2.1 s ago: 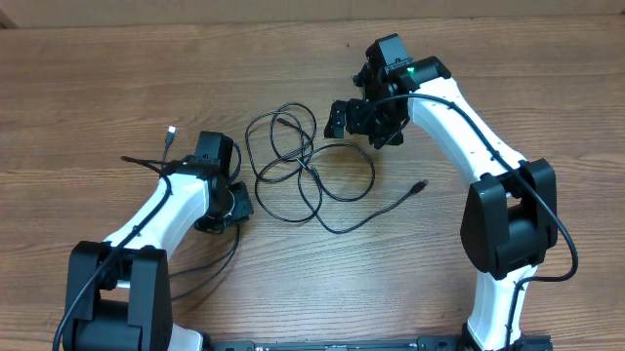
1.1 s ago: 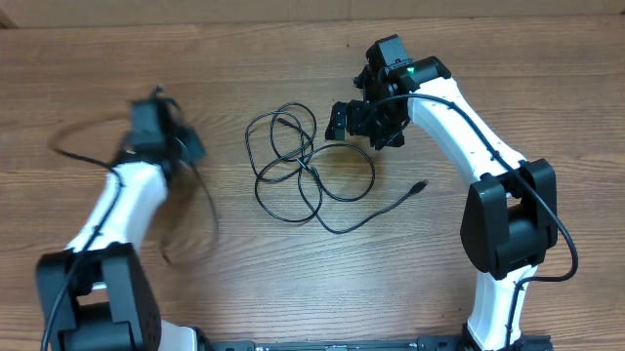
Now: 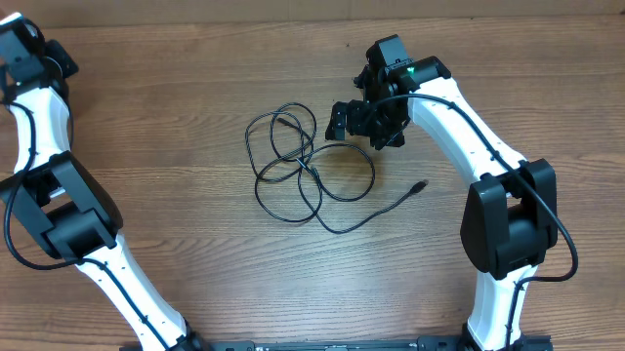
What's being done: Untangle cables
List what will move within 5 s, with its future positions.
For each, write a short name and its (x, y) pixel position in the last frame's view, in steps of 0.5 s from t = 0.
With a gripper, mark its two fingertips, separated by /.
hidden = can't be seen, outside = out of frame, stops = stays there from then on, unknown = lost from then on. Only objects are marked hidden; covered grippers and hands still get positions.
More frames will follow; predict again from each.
black cable with silver plug: (44, 88) (57, 106) stops
robot's left gripper: (45, 58)/(45, 58) (2, 71)/(45, 44) (46, 56)/(89, 28) (109, 55)/(160, 35) (138, 47)/(209, 35) (165, 49)/(240, 29) outside (192, 33)/(247, 36) (203, 78)/(253, 79) (227, 130)/(268, 136) (242, 139)/(274, 142)
robot's right gripper: (330, 136)/(370, 141) (330, 136)/(370, 141) (330, 136)/(370, 141) (330, 139)/(370, 146) (389, 129)/(440, 135) (451, 158)/(513, 167) (476, 148)/(541, 166) (472, 128)/(536, 148) (428, 126)/(484, 146) (406, 129)/(458, 147) (406, 128)/(458, 147)

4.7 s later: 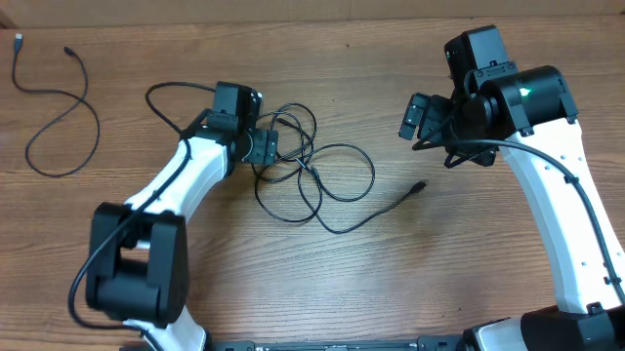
black cable with dark plugs: (312, 172) (309, 154) (306, 137) (294, 112) (270, 96) (256, 85) (233, 78) (176, 66) (168, 66) (161, 66) (169, 79)
black cable with silver plug: (309, 168) (312, 161) (315, 153) (315, 142) (307, 155) (303, 163) stops
robot's left gripper: (233, 141)/(271, 146) (253, 139)/(265, 140) (252, 122)/(252, 122) (255, 64)/(255, 64) (244, 28)/(245, 28) (225, 10)/(226, 10) (158, 2)/(158, 2) outside outside outside (125, 36)/(125, 36)
robot's right gripper: (406, 129)/(458, 147) (406, 128)/(458, 147) (399, 123)/(450, 142) (365, 127)/(411, 145) (317, 136)/(362, 146) (301, 144)/(346, 150) (304, 163)/(350, 168) stops

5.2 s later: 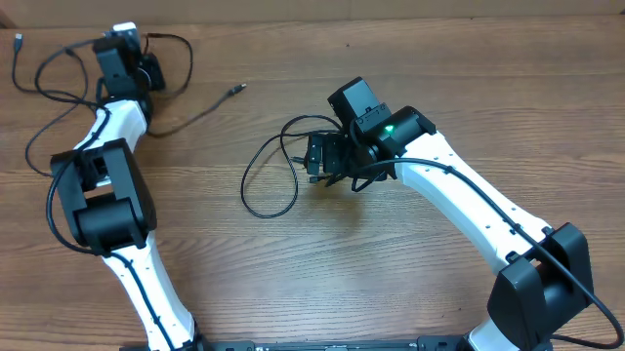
black cable with silver plug: (298, 162) (298, 162) (298, 162) (298, 162) (298, 162) (299, 163) (295, 162) (282, 155) (197, 140) (115, 189) (137, 206)
robot's left gripper: (145, 64)/(146, 64) (156, 76)/(196, 67) (210, 78)/(254, 70) (240, 110)/(281, 103) (254, 127)/(296, 122) (274, 136)/(318, 137) (275, 158)/(306, 153) (275, 155)/(276, 154) (182, 123)/(184, 123) (76, 191)/(77, 189) (114, 198)/(115, 193)
robot's right gripper: (309, 163)/(354, 168) (309, 163)/(354, 168) (309, 163)/(354, 168) (309, 163)/(354, 168) (301, 175)/(346, 181) (381, 157)/(422, 180) (402, 152)/(442, 176) stops

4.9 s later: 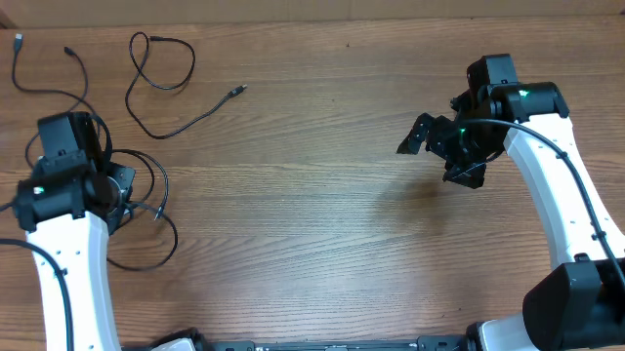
black cable with silver plug: (137, 205) (138, 210) (135, 222) (131, 232) (131, 232) (131, 232) (129, 234) (128, 234) (127, 234) (120, 223) (109, 207)
robot's left gripper: (113, 198)/(114, 196) (127, 201)/(128, 199) (88, 250)/(106, 210) (62, 217)/(88, 170) (95, 227)/(120, 178) (137, 239)/(159, 209) (155, 241)/(157, 238) (123, 235)/(156, 195) (148, 257)/(168, 231) (146, 246)/(146, 245) (100, 225)/(129, 188)

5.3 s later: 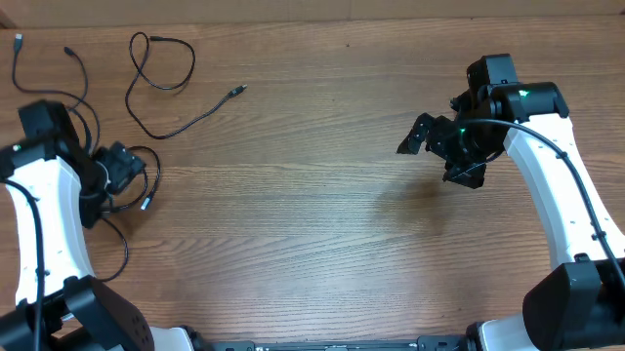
robot's left gripper: (105, 209)/(139, 169) (84, 188)/(135, 155) (116, 248)/(167, 217) (150, 225)/(204, 214) (171, 228)/(221, 227) (176, 219)/(224, 217) (173, 207)/(219, 202) stops

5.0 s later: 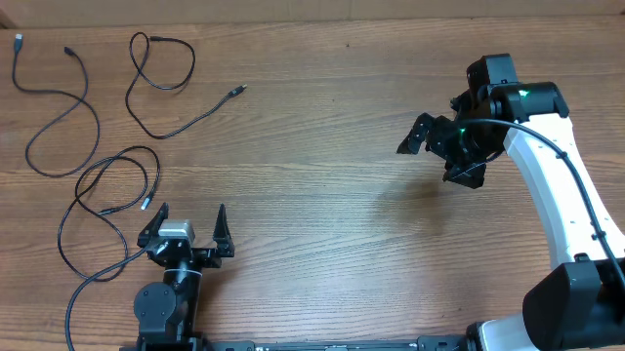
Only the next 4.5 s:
robot's right gripper: (402, 151)/(443, 175) (408, 153)/(452, 169) (420, 136)/(468, 140) (442, 163)/(493, 162) (442, 202)/(493, 192) stops

